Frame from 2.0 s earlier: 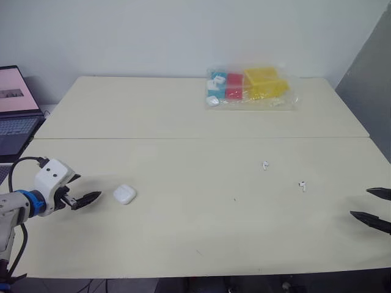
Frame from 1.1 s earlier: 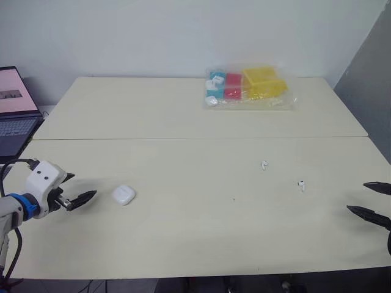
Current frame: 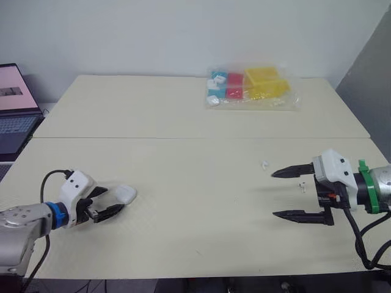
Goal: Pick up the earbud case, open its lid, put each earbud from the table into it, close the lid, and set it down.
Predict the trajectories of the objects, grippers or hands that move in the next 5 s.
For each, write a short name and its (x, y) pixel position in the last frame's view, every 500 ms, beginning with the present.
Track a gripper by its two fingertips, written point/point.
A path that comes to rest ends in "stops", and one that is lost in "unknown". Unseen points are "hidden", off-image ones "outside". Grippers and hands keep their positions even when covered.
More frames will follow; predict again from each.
white earbud case: (125, 194) (126, 192) (127, 192) (128, 192) (168, 192) (195, 189) (215, 184) (230, 180) (232, 179) (242, 181) (253, 183)
left gripper: (125, 204)/(108, 189) (134, 200)/(119, 184) (140, 198)/(122, 184) (144, 195)/(126, 183) (178, 198)/(167, 181) (203, 198)/(196, 177) (221, 196)/(219, 171) (235, 194)/(236, 166) (237, 192)/(236, 165) (239, 193)/(235, 165) (241, 194)/(235, 166)
right gripper: (272, 213)/(271, 175) (269, 215)/(266, 177) (261, 210)/(258, 172) (247, 202)/(246, 165) (256, 193)/(260, 160) (251, 189)/(259, 165) (237, 190)/(246, 175) (226, 189)/(235, 183) (228, 186)/(235, 182) (240, 188)/(245, 180) (251, 190)/(254, 179)

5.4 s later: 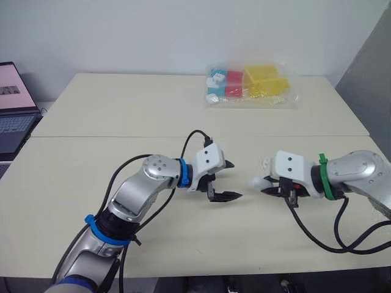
white earbud case: (261, 184) (257, 185) (253, 187) (251, 186) (241, 181) (243, 176) (242, 178) (243, 182) (238, 181) (228, 175) (228, 177)
left gripper: (243, 195)/(235, 166) (245, 194)/(238, 171) (247, 193)/(242, 176) (250, 192)/(245, 179) (241, 186)/(236, 176) (243, 183)/(237, 173) (242, 186)/(236, 174) (242, 191)/(236, 178) (237, 191)/(231, 179) (228, 185)/(223, 175) (229, 187)/(223, 177)
right gripper: (260, 191)/(262, 178) (257, 192)/(259, 179) (254, 193)/(256, 180) (249, 193)/(250, 177) (271, 191)/(272, 157) (245, 186)/(247, 150) (245, 185)/(248, 150) (245, 183)/(250, 149) (263, 178)/(273, 149) (289, 178)/(308, 159) (293, 182)/(311, 171)

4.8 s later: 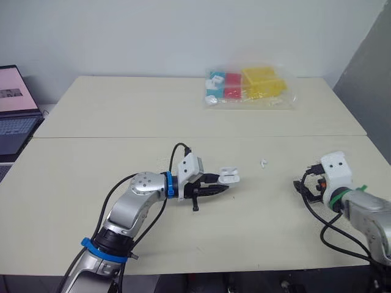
white earbud case: (229, 176) (228, 177) (228, 177) (225, 181) (221, 185) (219, 187) (219, 187) (220, 188) stops
white earbud: hidden hidden hidden hidden hidden (309, 208) (312, 209) (312, 209) (312, 209) (309, 206) (301, 190)
left gripper: (229, 187)/(224, 176) (228, 187)/(223, 177) (228, 188)/(222, 178) (225, 191)/(219, 181) (222, 194)/(216, 184) (220, 196)/(214, 186) (220, 197)/(214, 187) stops
right gripper: (293, 182)/(313, 169) (294, 183)/(308, 175) (294, 183)/(304, 180) (298, 194)/(303, 189) (302, 205)/(303, 198) (305, 213)/(303, 200) (308, 214)/(303, 190) (306, 216)/(305, 192) (309, 218)/(307, 196) (305, 209)/(305, 202) (296, 195)/(296, 186)

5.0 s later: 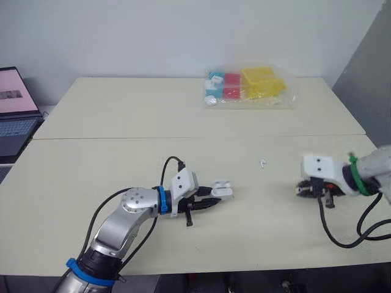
white earbud case: (222, 189) (225, 167) (226, 160) (227, 153) (227, 153) (227, 153) (226, 152) (224, 151) (223, 150) (221, 153) (221, 154)
white earbud: (301, 190) (254, 145) (245, 145) (236, 145) (235, 144) (233, 147) (232, 149) (230, 149) (229, 150) (228, 153) (227, 154)
left gripper: (222, 199)/(216, 189) (227, 178)/(220, 169) (229, 170)/(221, 162) (230, 162)/(222, 156) (231, 162)/(222, 156) (231, 163)/(222, 156) (230, 162)/(221, 155) (228, 160)/(219, 153) (226, 160)/(218, 153) (225, 163)/(217, 155) (224, 164)/(216, 156)
right gripper: (296, 195)/(296, 186) (246, 149)/(249, 140) (238, 148)/(242, 140) (230, 147)/(236, 140) (229, 145)/(235, 138) (228, 149)/(233, 142) (237, 152)/(247, 140) (248, 155)/(264, 137) (257, 157)/(278, 136) (255, 161)/(276, 146) (257, 163)/(273, 153)

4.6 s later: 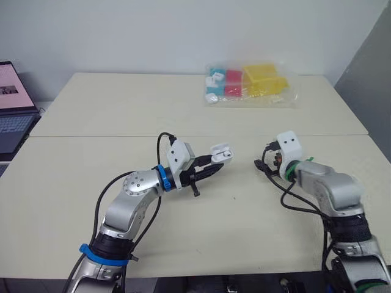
right gripper: (255, 161)/(276, 148) (258, 163)/(272, 154) (261, 165)/(269, 159) (261, 166)/(270, 162) (258, 166)/(273, 162) (255, 167)/(276, 163) (258, 169)/(280, 164) (259, 169)/(280, 161) (260, 170)/(278, 159) (257, 169)/(274, 158) (261, 170)/(270, 163)

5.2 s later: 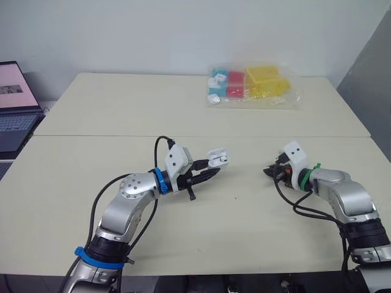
white earbud case: (218, 159) (216, 164) (215, 169) (214, 171) (215, 172) (218, 173) (217, 172) (217, 172) (221, 163) (223, 155) (224, 146)
white earbud: (224, 159) (222, 165) (221, 170) (221, 172) (221, 172) (224, 173) (223, 172) (223, 172) (228, 163) hidden hidden
white earbud: (269, 168) (285, 194) (296, 211) (299, 213) (301, 214) (301, 214) (301, 214) (298, 211) (276, 171) (249, 150) (221, 134)
left gripper: (221, 168)/(213, 161) (219, 175)/(211, 166) (218, 179)/(210, 171) (217, 181)/(210, 173) (218, 182)/(210, 174) (220, 183)/(212, 175) (220, 182)/(212, 174) (220, 182)/(212, 174) (225, 173)/(217, 166) (227, 164)/(219, 157) (229, 155)/(220, 148)
right gripper: (263, 170)/(269, 165) (281, 198)/(282, 191) (293, 215)/(290, 205) (297, 214)/(293, 196) (300, 214)/(296, 190) (298, 222)/(296, 200) (297, 220)/(296, 200) (296, 214)/(295, 207) (272, 175)/(274, 166) (243, 153)/(247, 146) (214, 136)/(219, 130)

